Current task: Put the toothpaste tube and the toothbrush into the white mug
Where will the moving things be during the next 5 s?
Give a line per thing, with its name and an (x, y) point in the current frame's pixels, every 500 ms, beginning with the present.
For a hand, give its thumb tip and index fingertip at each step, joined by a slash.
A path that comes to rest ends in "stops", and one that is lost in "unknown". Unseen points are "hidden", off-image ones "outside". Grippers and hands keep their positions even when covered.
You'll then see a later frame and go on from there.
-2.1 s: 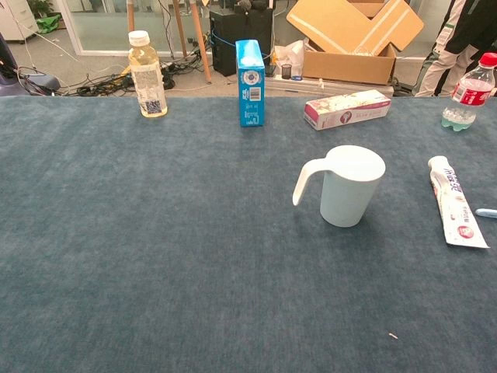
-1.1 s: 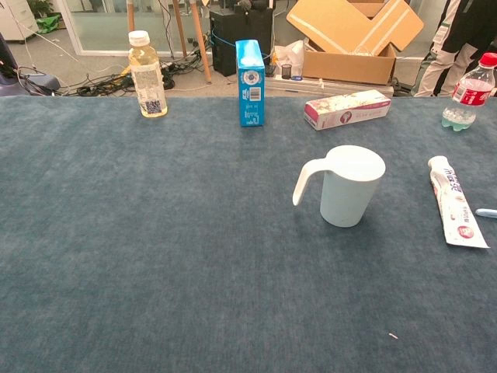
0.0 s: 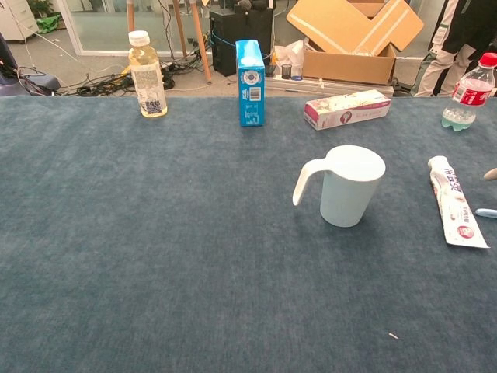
white toothpaste tube: (455, 204) (455, 204) (445, 204) (433, 202) (433, 202) (433, 202) (433, 202) (433, 199) (432, 191) (433, 173) (433, 132)
five-fingered robot hand: (495, 208)/(485, 177) (495, 230)/(476, 198) (488, 234)/(455, 205) (484, 233)/(448, 205) (495, 188)/(483, 157) (491, 180)/(472, 150) (471, 192)/(444, 165) (456, 198)/(438, 178) (452, 193)/(446, 180) (460, 172)/(453, 158) (464, 131)/(457, 117)

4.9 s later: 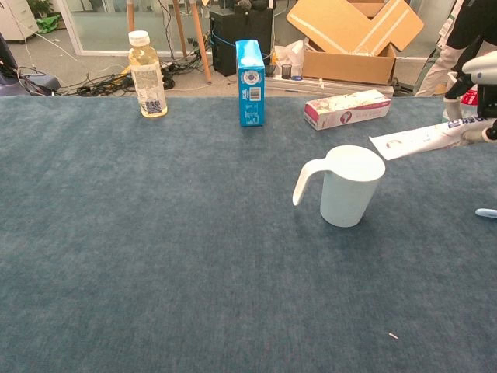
white toothpaste tube: (433, 137) (423, 116) (401, 121) (383, 133) (371, 146) (362, 153) (353, 156) (358, 157) stops
five-fingered robot hand: (464, 136)/(457, 122) (455, 111)/(447, 97) (432, 107)/(423, 94) (412, 113)/(403, 101) (395, 128)/(385, 117) (377, 138)/(367, 128) (358, 151)/(350, 140) (345, 151)/(333, 141) (336, 138)/(319, 128) (399, 97)/(370, 70) (495, 84)/(470, 51)

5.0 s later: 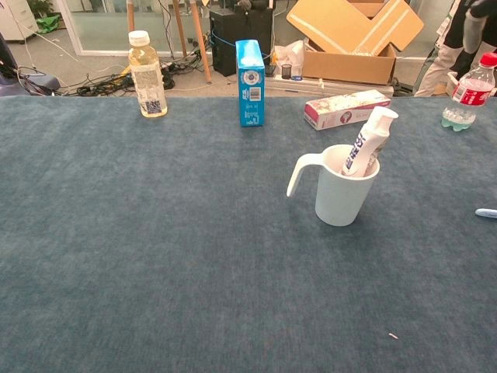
light blue toothbrush: (491, 214) (491, 214) (491, 214) (491, 214) (491, 214) (491, 214) (491, 209) (490, 197) (492, 139) (483, 69) (429, 46)
five-fingered robot hand: (495, 84)/(470, 51) outside outside outside outside (495, 221)/(493, 207) (490, 213)/(488, 202) (487, 200)/(486, 190) (489, 143)/(489, 131) (468, 55)/(470, 38) (430, 7)/(429, 4)

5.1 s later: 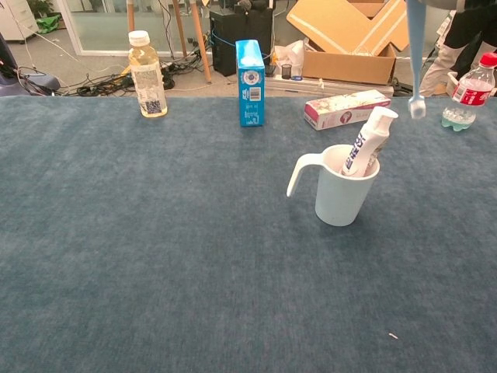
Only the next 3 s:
light blue toothbrush: (416, 44) (379, 59) (355, 82) (358, 108) (356, 142) (348, 169) (349, 169)
five-fingered robot hand: (422, 0)/(420, 0) (386, 7)/(384, 0) (363, 39)/(353, 30) (364, 69)/(354, 60) (370, 90)/(357, 72) (410, 93)/(389, 59) (495, 87)/(470, 51)

